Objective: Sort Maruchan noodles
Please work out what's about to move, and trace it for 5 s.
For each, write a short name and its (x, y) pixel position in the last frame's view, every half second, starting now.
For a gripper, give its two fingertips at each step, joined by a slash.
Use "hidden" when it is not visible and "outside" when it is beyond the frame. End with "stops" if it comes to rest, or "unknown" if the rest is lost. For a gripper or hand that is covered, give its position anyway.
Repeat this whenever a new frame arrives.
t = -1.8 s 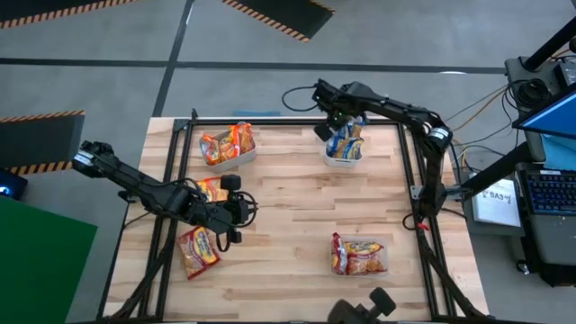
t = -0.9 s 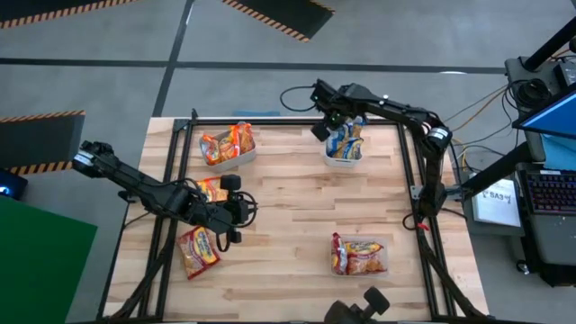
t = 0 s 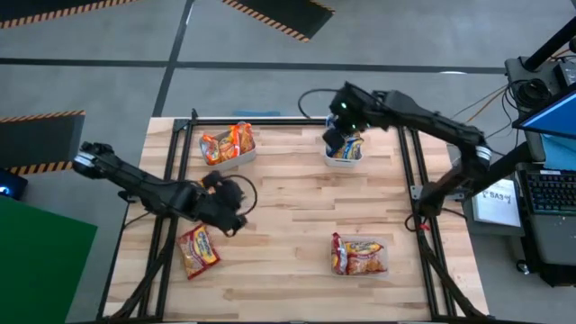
orange noodle packet: (213, 194) (213, 194) (213, 194) (213, 194) (213, 193) hidden (240, 208) (239, 206) (238, 205) (240, 207) (232, 163)
robot's left gripper: (246, 194)/(247, 196) (209, 192)/(212, 194) (218, 201)/(222, 211) (210, 200)/(213, 207) (220, 202)/(220, 202) (221, 165)/(221, 165) (236, 194)/(236, 200) (238, 214)/(233, 229) (241, 212)/(238, 225) (240, 219)/(240, 220) (238, 165)/(238, 166)
robot's right gripper: (335, 125)/(335, 125) (331, 147)/(331, 147) (337, 158)/(337, 158) (336, 160)/(336, 160) (334, 163)/(334, 163) (331, 162)/(331, 162) (332, 165)/(332, 165) stops

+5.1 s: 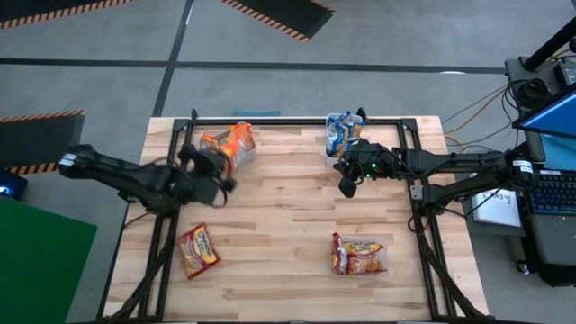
orange noodle packet: (229, 152) (224, 136) (221, 128) (221, 130) (221, 132) (222, 136) (221, 142) stops
red noodle packet: (198, 250) (198, 250) (198, 250) (198, 250) (198, 250) (198, 250) (198, 250) (198, 250) (198, 250) (212, 245) (227, 240)
robot's left gripper: (229, 152)/(229, 152) (216, 128)/(216, 128) (222, 129)/(222, 129) (216, 139)/(218, 140) (214, 126)/(222, 129) (218, 117)/(223, 118) (218, 129)/(220, 130) (214, 140)/(216, 141) (221, 137)/(223, 138) (237, 215)/(238, 216) (186, 250)/(186, 252)

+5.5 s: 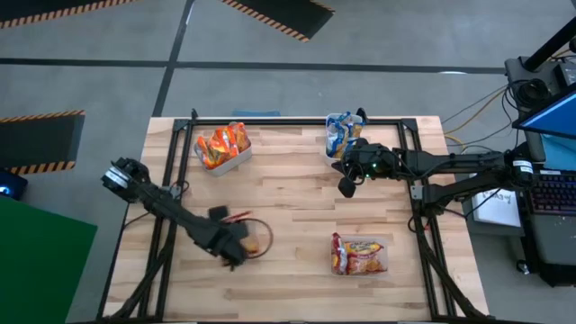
red noodle packet: (241, 235) (274, 221) (278, 219) (278, 217) (277, 214) (278, 209) (278, 205) (298, 192) (316, 196) (360, 215) (365, 235)
robot's left gripper: (228, 235)/(229, 237) (268, 228)/(268, 230) (266, 228)/(266, 230) (262, 223)/(262, 225) (262, 220)/(263, 222) (262, 220)/(263, 222) (257, 213)/(257, 215) (254, 201)/(255, 204) (257, 198)/(258, 212) stops
robot's right gripper: (331, 165)/(331, 165) (329, 171)/(329, 171) (312, 195)/(317, 191) (288, 204)/(298, 196) (276, 214)/(285, 207) (278, 212)/(281, 210) (278, 204)/(278, 204) (298, 189)/(298, 189) (317, 195)/(317, 195) (369, 205)/(369, 205) (372, 234)/(372, 234)

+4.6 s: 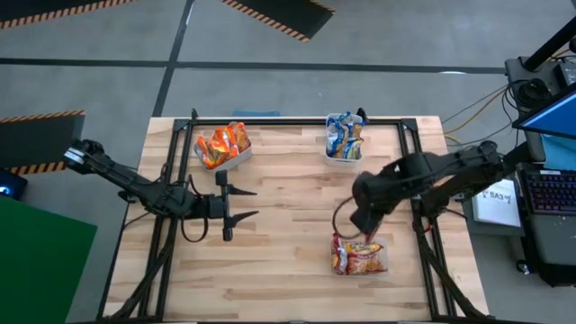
red noodle packet: (371, 219) (363, 239) (361, 251) (362, 254) stops
robot's left gripper: (257, 195)/(259, 210) (257, 194)/(258, 210) (257, 193)/(258, 209) (257, 193)/(259, 209) (259, 195)/(261, 210) (259, 195)/(261, 210) (259, 195)/(260, 212) (258, 196)/(260, 212) (259, 201)/(260, 208) (261, 193)/(262, 201) (273, 201)/(274, 209)
robot's right gripper: (367, 215)/(367, 215) (371, 237)/(371, 237) (362, 249)/(362, 249) (356, 256)/(356, 255) (367, 259)/(374, 252) (365, 252)/(366, 251) (356, 239)/(356, 239) (320, 203)/(320, 202) (304, 208)/(304, 207) (305, 205)/(305, 202) (294, 220)/(294, 212)

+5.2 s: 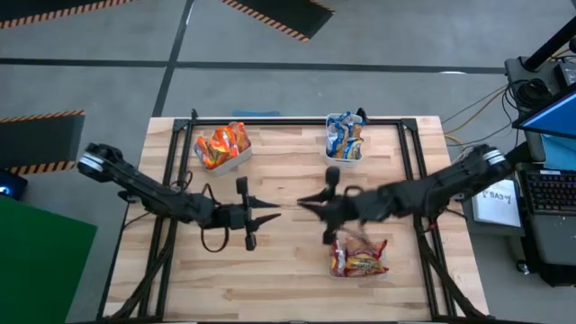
robot's left gripper: (280, 207)/(280, 213) (251, 198)/(252, 203) (254, 227)/(254, 232) (260, 218)/(261, 223) (263, 218)/(263, 224) (263, 218)/(263, 224) (263, 219)/(263, 224) (263, 219)/(263, 224) (264, 219)/(264, 224) (265, 225)/(264, 231) (274, 206)/(275, 212)
robot's right gripper: (297, 203)/(297, 201) (345, 185)/(345, 185) (349, 173)/(349, 173) (359, 240)/(359, 240) (382, 250)/(382, 250) (378, 249)/(378, 249) (375, 253)/(375, 253) (373, 246)/(373, 246) (372, 255)/(372, 255) (347, 238)/(347, 238) (312, 210)/(312, 210)

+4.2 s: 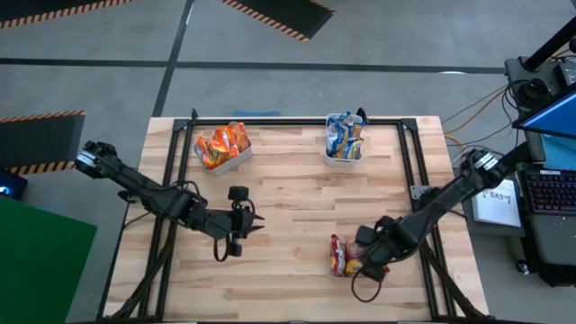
robot's left gripper: (264, 219)/(264, 224) (272, 222)/(272, 228) (266, 207)/(266, 214) (247, 189)/(247, 194) (238, 169)/(239, 171) (229, 172)/(229, 175) (224, 164)/(224, 166) stops
robot's right gripper: (373, 255)/(373, 255) (325, 224)/(325, 224) (319, 206)/(319, 206) (343, 188)/(343, 188) (356, 176)/(356, 176) (370, 174)/(370, 174) (365, 173)/(365, 173) stops

